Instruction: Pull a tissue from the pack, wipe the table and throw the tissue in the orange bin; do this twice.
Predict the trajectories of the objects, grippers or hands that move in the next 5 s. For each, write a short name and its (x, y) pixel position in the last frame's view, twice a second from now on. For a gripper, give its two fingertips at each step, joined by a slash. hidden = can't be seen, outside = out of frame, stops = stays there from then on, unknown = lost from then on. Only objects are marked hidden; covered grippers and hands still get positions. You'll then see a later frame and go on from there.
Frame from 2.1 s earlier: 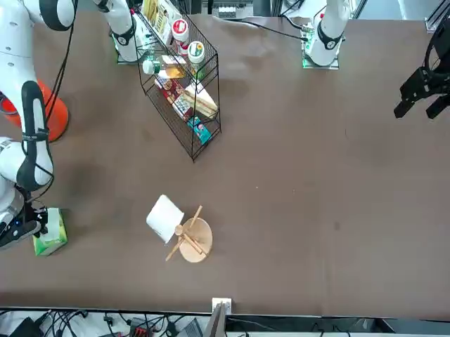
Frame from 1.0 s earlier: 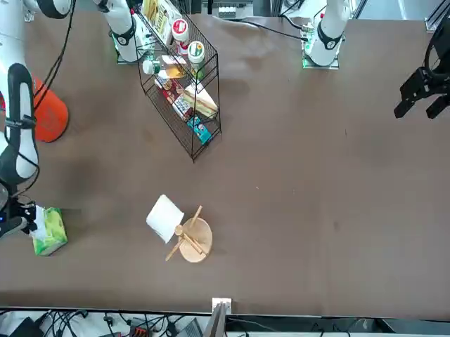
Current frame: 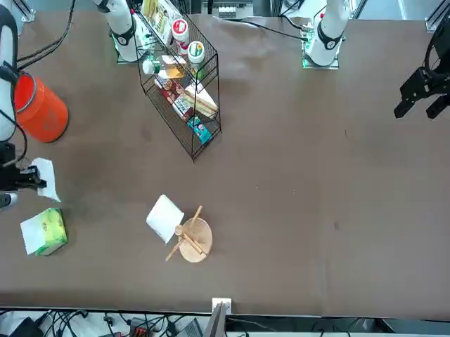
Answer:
white tissue: (46, 179) (65, 154) (86, 140) (106, 133) (128, 136) (140, 135) (148, 132) (148, 129) (149, 131) (150, 133) (150, 136)
left gripper: (46, 185)/(46, 183) (66, 161)/(65, 159) (87, 148)/(87, 145) (106, 141)/(107, 138) (125, 143)/(126, 141) (136, 141)/(137, 139) (142, 138)/(144, 136) (142, 137)/(145, 134) (142, 139)/(145, 136) (142, 143)/(146, 140) (143, 146)/(147, 143)

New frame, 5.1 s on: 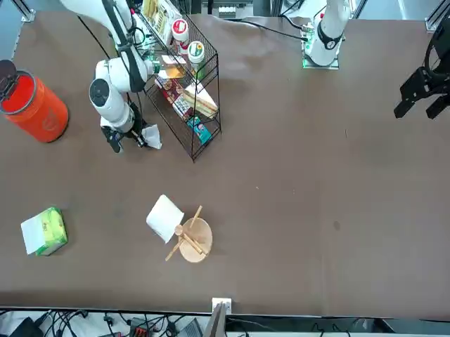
white tissue: (150, 137) (152, 136) (153, 136) (152, 137) (151, 140) (149, 144) (144, 143) (124, 133) (92, 115) (53, 100) (25, 88)
left gripper: (143, 147)/(147, 144) (145, 147)/(148, 144) (146, 147)/(149, 144) (144, 149)/(148, 146) (143, 152)/(146, 150) (141, 157)/(144, 154) (134, 156)/(137, 152) (112, 145)/(116, 139) (79, 126)/(83, 119) (43, 108)/(45, 102) (16, 94)/(17, 86)

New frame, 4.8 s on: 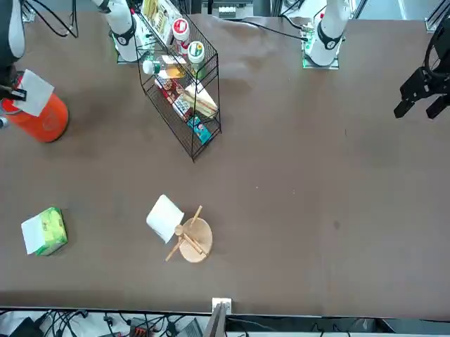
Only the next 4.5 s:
white tissue: (33, 93) (17, 83) (13, 85) (13, 89) (16, 94) hidden hidden hidden hidden hidden
left gripper: (25, 99)/(26, 93) (7, 88)/(7, 80) (1, 92)/(1, 84) (3, 96)/(3, 89) (7, 100)/(6, 93) (11, 102)/(15, 76) (12, 121)/(14, 79) (13, 123)/(26, 96) (14, 125)/(39, 113) (15, 126)/(45, 121)

